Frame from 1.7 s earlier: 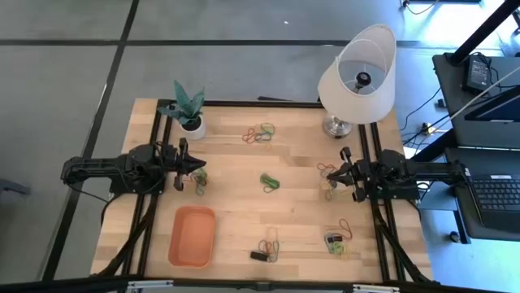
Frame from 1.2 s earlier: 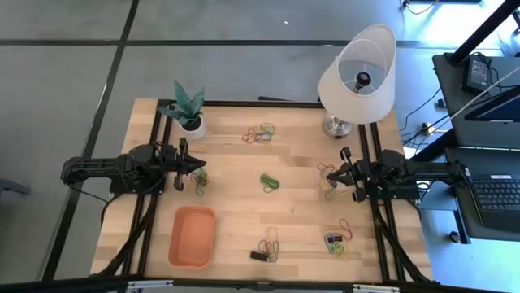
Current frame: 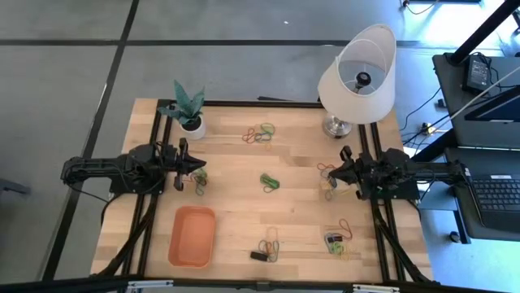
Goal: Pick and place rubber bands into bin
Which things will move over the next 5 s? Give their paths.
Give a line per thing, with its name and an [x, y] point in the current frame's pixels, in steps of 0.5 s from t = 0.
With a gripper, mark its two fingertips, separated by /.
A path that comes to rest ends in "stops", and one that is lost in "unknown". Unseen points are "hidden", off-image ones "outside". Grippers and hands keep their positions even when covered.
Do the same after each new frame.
robot's left gripper: [207, 164]/[207, 164] [207, 164]/[207, 164] [207, 164]/[207, 164] [207, 164]/[207, 164] [207, 164]/[207, 164] [207, 164]/[207, 164] [207, 164]/[207, 164] [207, 164]/[207, 164] [206, 162]/[206, 162] [207, 160]/[207, 160] [224, 171]/[224, 171]
robot's right gripper: [330, 175]/[329, 174] [321, 165]/[321, 165] [311, 166]/[311, 166] [329, 178]/[329, 175] [324, 186]/[325, 182] [323, 188]/[325, 183] [323, 184]/[324, 184] [321, 178]/[321, 178] [322, 181]/[322, 180] [320, 182]/[321, 180] [322, 188]/[323, 183]

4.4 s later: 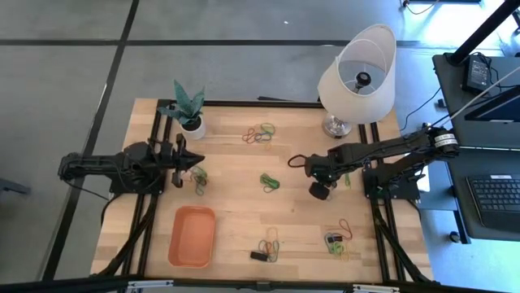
long grey rubber band: [329, 188] hidden hidden hidden [334, 184] [334, 183] [332, 177] [331, 173] stops
green rubber band: [348, 176] [348, 176] [348, 176] [348, 176] hidden [344, 176] [336, 175] [331, 175] stops
robot's left gripper: [206, 159]/[206, 159] [222, 169]/[222, 169] [227, 176]/[227, 176] [226, 176]/[226, 176] [226, 173]/[226, 173] [226, 170]/[226, 170] stops
robot's right gripper: [320, 181]/[321, 180] [322, 187]/[323, 183] [325, 190]/[325, 185] [331, 185]/[331, 185] [340, 177]/[340, 177] [344, 173]/[344, 173] [342, 160]/[342, 160] [347, 157]/[347, 157] [349, 174]/[349, 174] [346, 192]/[346, 192] [343, 187]/[346, 184]

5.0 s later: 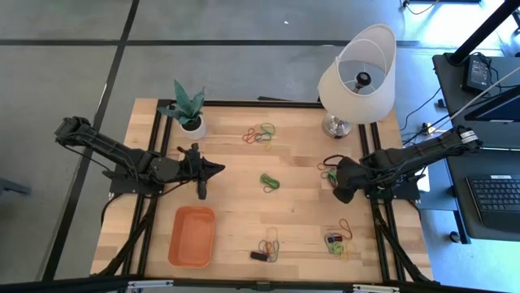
long grey rubber band: [331, 173] hidden hidden hidden hidden hidden hidden hidden [251, 172] stops
robot's left gripper: [226, 167]/[226, 168] [225, 164]/[225, 164] [225, 164]/[225, 164] [225, 164]/[225, 164] [225, 164]/[225, 164] [225, 164]/[225, 164] [225, 162]/[226, 166] [225, 154]/[228, 163] [246, 159]/[248, 170] [255, 162]/[257, 169] [257, 170]/[257, 170]
robot's right gripper: [343, 187]/[346, 184] [338, 172]/[341, 169] [336, 171]/[340, 169] [334, 173]/[337, 171] [334, 168]/[334, 168] [340, 161]/[340, 161] [326, 158]/[326, 158] [276, 168]/[276, 168] [252, 168]/[252, 168] stops

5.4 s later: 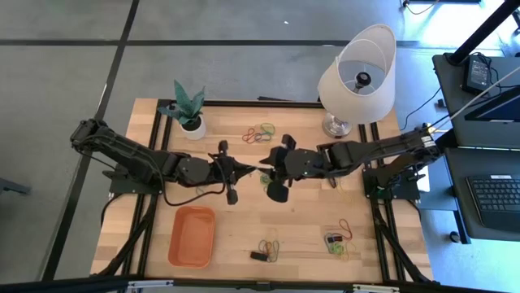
long grey rubber band: [256, 171] [241, 176] hidden hidden hidden hidden hidden [196, 243] stops
robot's left gripper: [256, 168]/[256, 168] [244, 171]/[244, 171] [223, 199]/[223, 199] [203, 229]/[203, 229] [192, 236]/[192, 236] [197, 237]/[197, 237] [197, 235]/[202, 238] [193, 221]/[198, 224] [195, 175]/[198, 179] [195, 165]/[196, 168] [201, 174]/[201, 177]
robot's right gripper: [259, 170]/[261, 164] [295, 174]/[296, 169] [319, 180]/[320, 179] [320, 179]/[320, 177] [320, 179]/[320, 177] [320, 179]/[320, 177] [320, 179]/[320, 177] [320, 179]/[320, 177] [317, 170]/[318, 169] [312, 164]/[313, 162] [309, 163]/[310, 162]

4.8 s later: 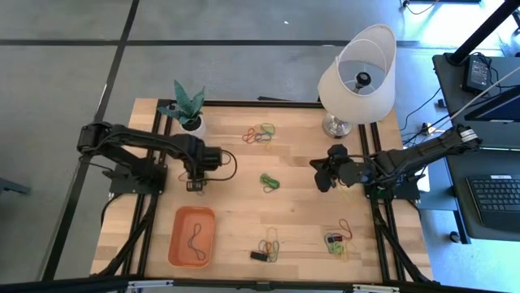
robot's left gripper: [200, 173]/[200, 176] [201, 177]/[201, 180] [200, 180]/[200, 181] [205, 180]/[205, 180] [204, 210]/[204, 210] [199, 228]/[199, 228] [194, 222]/[197, 227] [201, 175]/[201, 175] [202, 167]/[202, 168] [197, 162]/[197, 162] [197, 161]/[197, 161]
robot's right gripper: [309, 163]/[310, 162] [309, 164]/[310, 162] [309, 165]/[310, 164] [309, 165]/[310, 164] [308, 168]/[309, 166] [308, 171]/[309, 169] [305, 171]/[306, 170] [271, 151]/[272, 149] [256, 135]/[257, 134] [265, 140]/[266, 139] [263, 143]/[270, 140]

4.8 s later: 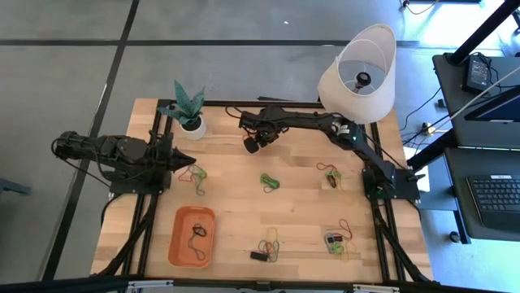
robot's left gripper: [197, 161]/[197, 161] [197, 161]/[197, 161] [197, 162]/[197, 162] [212, 170]/[212, 170] [228, 168]/[228, 168] [247, 166]/[248, 175] [260, 167]/[261, 179] [262, 178]/[262, 178] [253, 175]/[253, 175] [241, 187]/[241, 187] [221, 215]/[221, 215]
robot's right gripper: [265, 143]/[268, 141] [263, 145]/[271, 141] [267, 149]/[268, 148] [271, 137]/[271, 137] [271, 132]/[271, 132] [269, 159]/[269, 159] [259, 170]/[259, 170] [260, 170]/[260, 170] [263, 170]/[264, 168] [265, 173]/[267, 165] [275, 183]/[278, 176]

